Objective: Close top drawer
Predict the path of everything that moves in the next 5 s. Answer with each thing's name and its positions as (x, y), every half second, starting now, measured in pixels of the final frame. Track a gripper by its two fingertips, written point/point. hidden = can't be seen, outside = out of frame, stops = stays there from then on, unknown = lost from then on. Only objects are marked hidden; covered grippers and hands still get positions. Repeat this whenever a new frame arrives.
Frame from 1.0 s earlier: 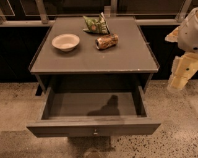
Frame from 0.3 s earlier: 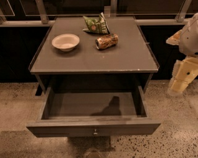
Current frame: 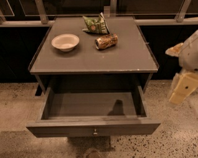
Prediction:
grey top drawer: (94, 108) (94, 108) (94, 108) (94, 108) (94, 108) (94, 108) (94, 108) (94, 108) (94, 108) (94, 105) (94, 102)
robot gripper with yellow fingers: (166, 52)/(170, 106) (159, 76)/(158, 127) (149, 98)/(145, 143) (146, 104)/(144, 134) (143, 111)/(142, 124) (140, 119)/(140, 121) (135, 128)/(135, 131) (131, 138)/(130, 140) (123, 134)/(122, 136) (121, 127)/(121, 130) (122, 125)/(121, 128)

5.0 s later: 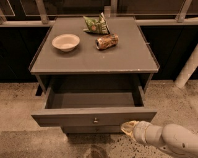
grey top drawer: (94, 102) (94, 99) (94, 97) (94, 96) (94, 94) (94, 92) (94, 90) stops
robot gripper with yellow fingers: (122, 125)/(121, 128) (121, 121)/(120, 124) (125, 115)/(124, 118) (131, 108)/(130, 111) (134, 102)/(133, 105) (136, 98)/(135, 100) (138, 94)/(137, 97) (139, 92)/(138, 95) (139, 91)/(138, 94) (141, 93)/(140, 95) (141, 94)/(140, 97)

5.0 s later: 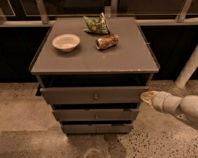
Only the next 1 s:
robot gripper with yellow fingers: (141, 94)/(140, 97) (142, 93)/(139, 98) (144, 90)/(136, 103)

